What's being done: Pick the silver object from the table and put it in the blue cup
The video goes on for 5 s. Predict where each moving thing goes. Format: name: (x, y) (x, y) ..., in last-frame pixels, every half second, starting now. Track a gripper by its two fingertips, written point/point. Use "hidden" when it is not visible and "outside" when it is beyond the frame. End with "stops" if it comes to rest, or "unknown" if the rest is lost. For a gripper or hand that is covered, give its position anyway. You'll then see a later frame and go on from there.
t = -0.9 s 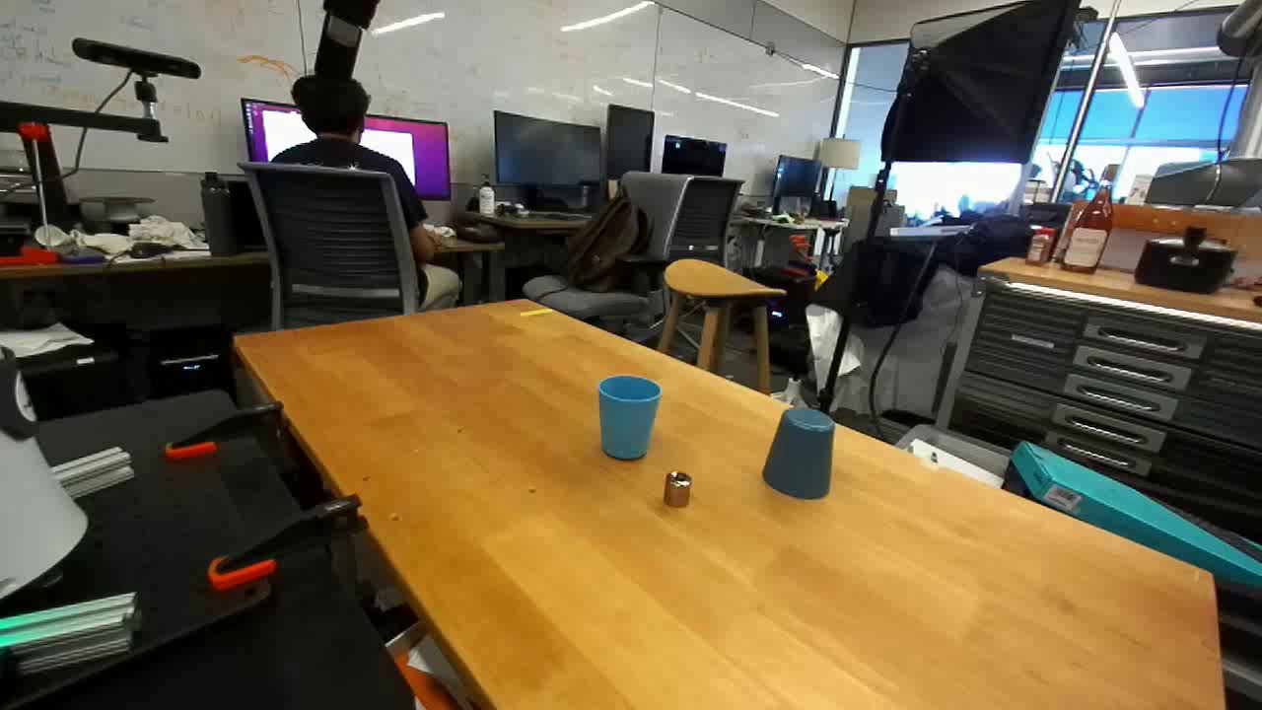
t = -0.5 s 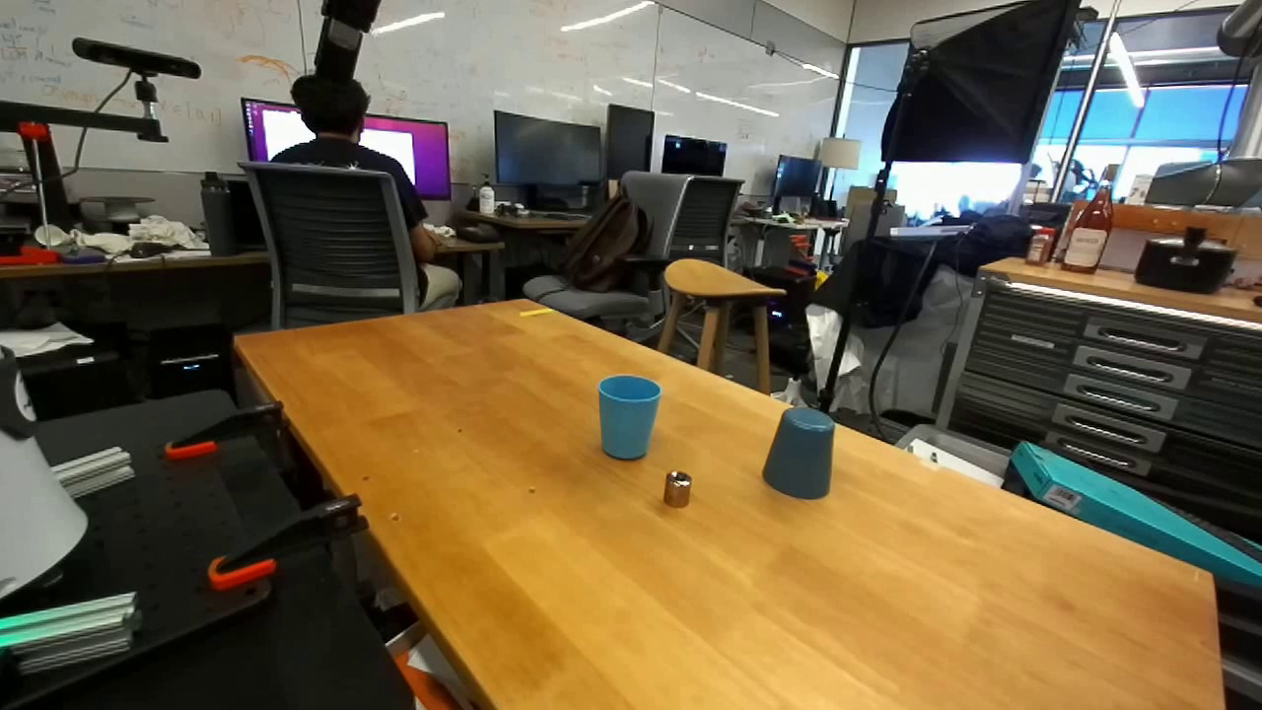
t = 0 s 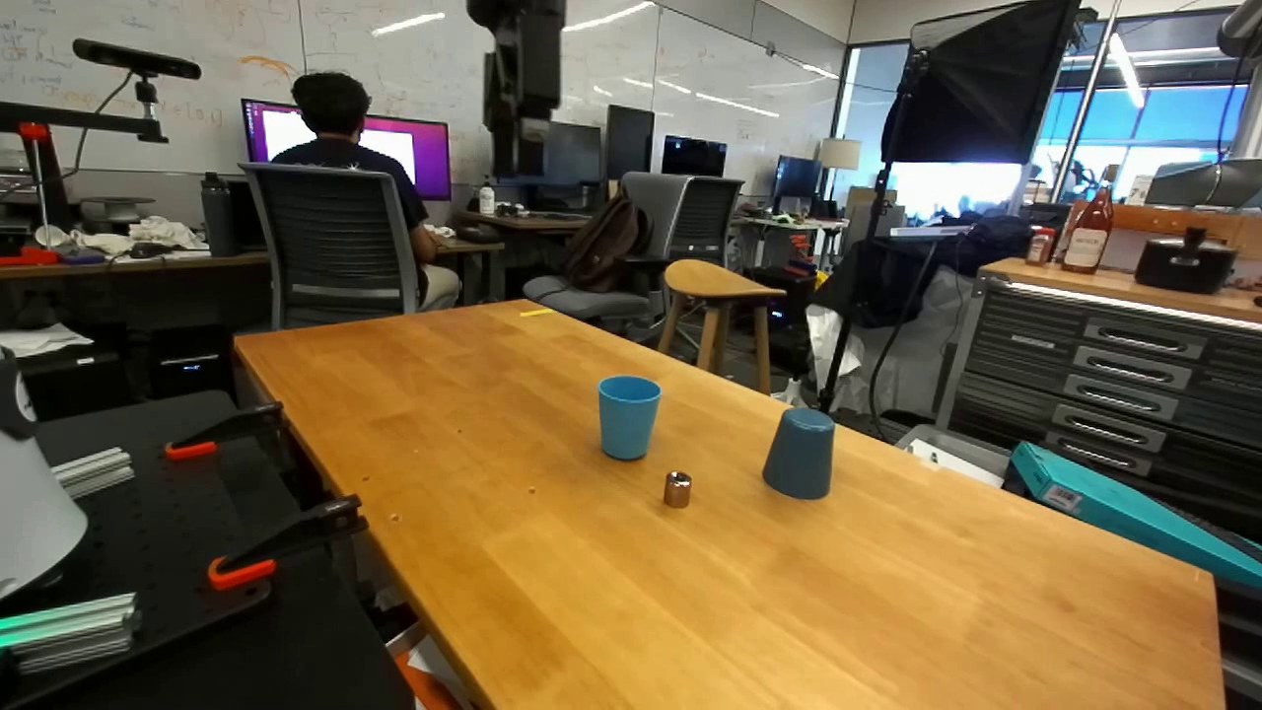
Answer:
small silver metal cylinder: (676, 489) (676, 489) (676, 489) (676, 489) (676, 489) (676, 489) (677, 489) (679, 488) (680, 487) (696, 424) (661, 365)
gripper: (526, 174)/(501, 178) (674, 330)/(649, 316) (667, 417)/(661, 391) (679, 463)/(683, 432) (685, 476)/(691, 445) (683, 498)/(692, 465) (673, 506)/(684, 472) (668, 508)/(675, 486) (677, 499)/(680, 487) (695, 441)/(695, 430) (657, 383)/(657, 375)

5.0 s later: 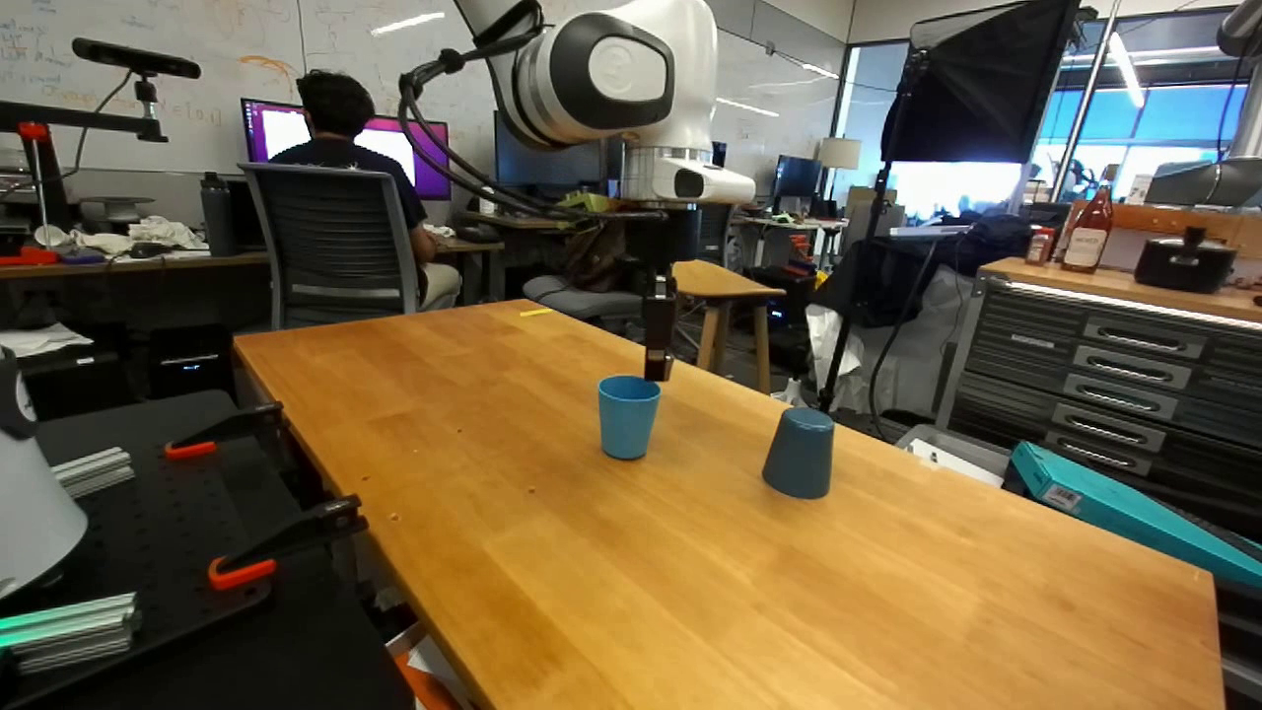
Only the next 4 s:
small silver metal cylinder: (661, 365) (654, 372) (647, 378) (641, 381) (635, 387) hidden hidden hidden hidden
gripper: (657, 383)/(657, 375) (621, 375)/(621, 367) (637, 396)/(636, 387) (637, 396)/(635, 388) (632, 401)/(630, 386) (637, 391)/(637, 389) (655, 351)/(654, 349) (672, 282)/(664, 275) (678, 216)/(651, 210)

